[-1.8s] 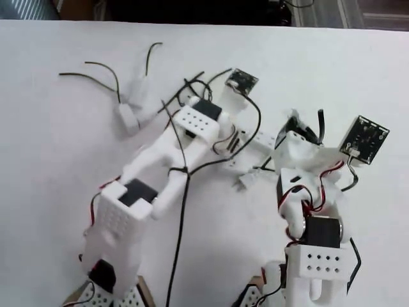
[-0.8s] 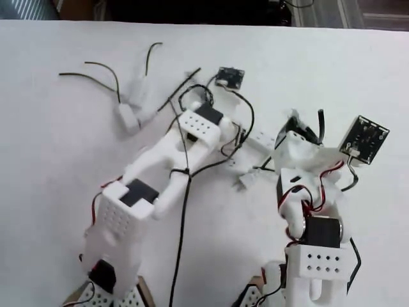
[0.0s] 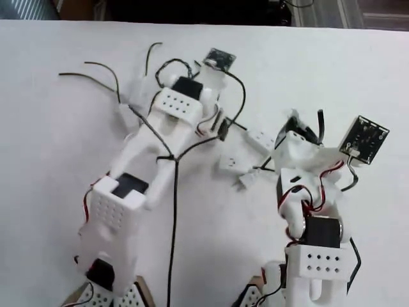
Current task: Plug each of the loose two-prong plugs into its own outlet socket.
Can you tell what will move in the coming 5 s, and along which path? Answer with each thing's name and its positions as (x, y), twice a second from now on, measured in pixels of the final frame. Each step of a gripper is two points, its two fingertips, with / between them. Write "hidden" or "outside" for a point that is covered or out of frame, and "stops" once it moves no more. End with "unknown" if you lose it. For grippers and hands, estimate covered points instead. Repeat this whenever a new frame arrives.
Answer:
white socket with thick black cord: hidden (211, 120) hidden hidden (220, 139) (204, 132) (190, 130) (181, 146) (174, 164) (173, 168) (173, 168)
white plug with thick black cord: (305, 123) (305, 123) (305, 123) (305, 123) (305, 123) (295, 122) (286, 123) (281, 123) (276, 124) (257, 128) (192, 160)
left gripper: (223, 138)/(194, 123) (214, 128)/(183, 117) (224, 136)/(195, 123) (230, 146)/(208, 132) (217, 156)/(206, 140) (195, 153)/(189, 137) (181, 153)/(174, 137) (179, 170)/(167, 151) (178, 189)/(161, 167) (170, 180)/(137, 159) (128, 183)/(88, 176)
right gripper: (291, 118)/(299, 120) (291, 118)/(299, 120) (291, 118)/(299, 120) (291, 118)/(299, 120) (291, 118)/(299, 120) (281, 118)/(290, 120) (273, 118)/(282, 119) (268, 119)/(277, 119) (264, 120)/(273, 120) (248, 125)/(257, 124) (193, 158)/(203, 153)

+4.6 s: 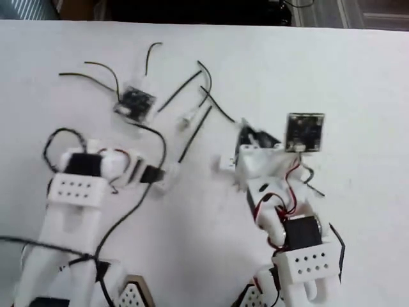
white socket with thick black cord: (173, 168) (173, 168) (173, 168) (173, 168) (173, 168) (176, 169) (176, 166) (164, 157) (148, 153) (148, 153) (150, 150)
white plug with thick black cord: (249, 130) (178, 167) (154, 166) (144, 169) (139, 171) (143, 172) (140, 169) (128, 160) (120, 155) (120, 151) (119, 158)
white plug with thin curved cord: (194, 109) (194, 109) (194, 109) (194, 109) (194, 109) (194, 109) (194, 109) (190, 107) (185, 105) stops
left gripper: (163, 176)/(127, 157) (119, 184)/(78, 181) (120, 188)/(80, 188) stops
right gripper: (242, 127)/(251, 125) (181, 166)/(190, 161) (160, 174)/(169, 167) (158, 178)/(167, 170) (158, 179)/(167, 171) (157, 181)/(166, 172) (154, 177)/(162, 168) (140, 169)/(148, 160) (127, 165)/(135, 156) (134, 157)/(156, 143) (162, 132)/(185, 126)

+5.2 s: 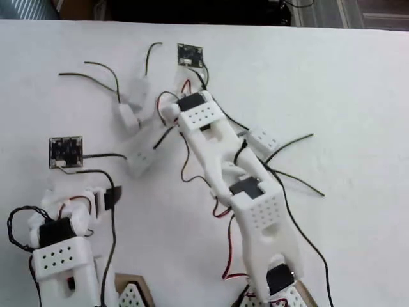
white plug with thin curved cord: (185, 105) (185, 105) (185, 105) (185, 105) hidden hidden hidden hidden (206, 163) stops
right gripper: (174, 122)/(196, 120) (174, 121)/(196, 121) (175, 118)/(195, 120) (175, 113)/(187, 116) (180, 115)/(191, 120) (182, 118)/(193, 118) (193, 148)/(204, 144) (207, 184)/(217, 179) (211, 196)/(222, 190) (211, 193)/(221, 189) (213, 194)/(224, 191)

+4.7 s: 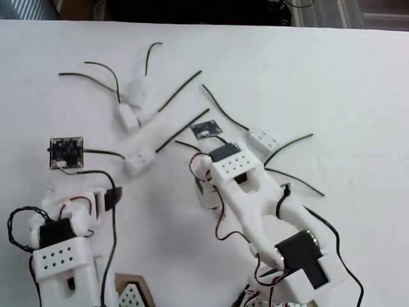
white plug with thin curved cord: (206, 163) (206, 164) (206, 164) (206, 164) (202, 164) (190, 164) (174, 164) (163, 177) (152, 194) (210, 163) (243, 148)
left gripper: (122, 191)/(82, 191) (122, 191)/(82, 191) (122, 191)/(82, 191) (122, 191)/(82, 191) (122, 191)/(83, 191) (131, 189)/(92, 185) (145, 186)/(106, 177) (161, 185)/(121, 173) (175, 190)/(135, 176) (175, 176)/(133, 163) (194, 175)/(164, 158)
right gripper: (210, 193)/(221, 189) (214, 195)/(226, 192) (214, 196)/(226, 193) (213, 194)/(224, 191) (209, 190)/(220, 186) (197, 189)/(208, 184) (181, 193)/(193, 185) (168, 194)/(178, 186) (155, 198)/(162, 189) (205, 164)/(214, 160) (237, 148)/(246, 147)

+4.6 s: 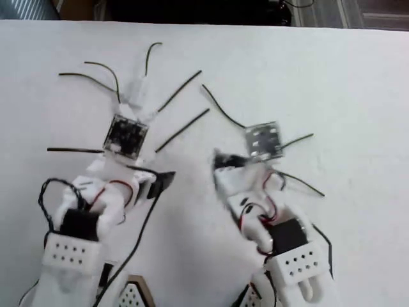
white plug with thin curved cord: (221, 157) (248, 146) (276, 136) (292, 130) (292, 130) (292, 130) (292, 130) (292, 130) (291, 130) (290, 129) (254, 140)
white socket with thin dark cord: (247, 168) (247, 167) (247, 167) (248, 160) (234, 168) (210, 186) (199, 198) (197, 200) (190, 191) (181, 179) (180, 177)
white two-prong plug with black cord: (258, 171) (258, 171) (258, 171) (258, 167) (247, 175) (235, 196) (237, 207) stops
left gripper: (175, 173)/(132, 161) (199, 176)/(171, 157) (222, 179)/(210, 154) (236, 171)/(233, 151) (220, 177)/(217, 161) (196, 204)/(189, 187) (182, 219)/(171, 198) (187, 241)/(177, 212) (180, 228)/(170, 199) (168, 204)/(158, 179) (149, 199)/(137, 179)
right gripper: (215, 157)/(224, 154) (243, 146)/(252, 145) (270, 135)/(279, 135) (287, 129)/(296, 130) (287, 129)/(295, 130) (287, 129)/(295, 130) (287, 129)/(295, 130) (287, 129)/(295, 130) (286, 128)/(294, 130) (285, 128)/(293, 129) (248, 139)/(258, 138)

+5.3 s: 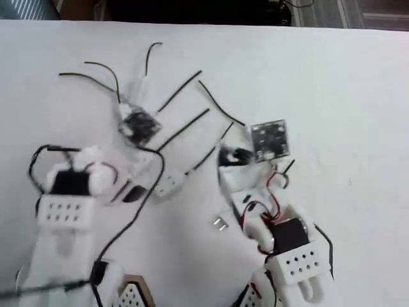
white socket with thick black cord: (150, 155) (150, 155) (150, 155) (150, 155) (150, 155) (150, 155) (150, 155) (148, 152) (140, 138) (138, 136) (138, 136)
white plug with thick black cord: (116, 160) (116, 160) (116, 160) (116, 160) (116, 160) (116, 160) (116, 160) (114, 157) (109, 145) stops
white plug with thin curved cord: (228, 148) (186, 165) (159, 173) (153, 169) (148, 169) (146, 177) (146, 186) (142, 171) (134, 124) (147, 122) (150, 122)
white socket with thin dark cord: (180, 177) (180, 177) (180, 177) (182, 177) (183, 178) (182, 178) (179, 178) (178, 173) (175, 154) (169, 149) (168, 148)
left gripper: (136, 199)/(123, 182) (121, 198)/(94, 191) (111, 198)/(77, 197) stops
right gripper: (221, 148)/(231, 145) (183, 170)/(193, 164) (159, 184)/(168, 176) (157, 186)/(166, 178) (155, 184)/(164, 176) (158, 189)/(167, 180) (162, 196)/(171, 188) (156, 189)/(166, 181) (147, 167)/(158, 158) (167, 159)/(186, 148) (193, 152)/(216, 141)

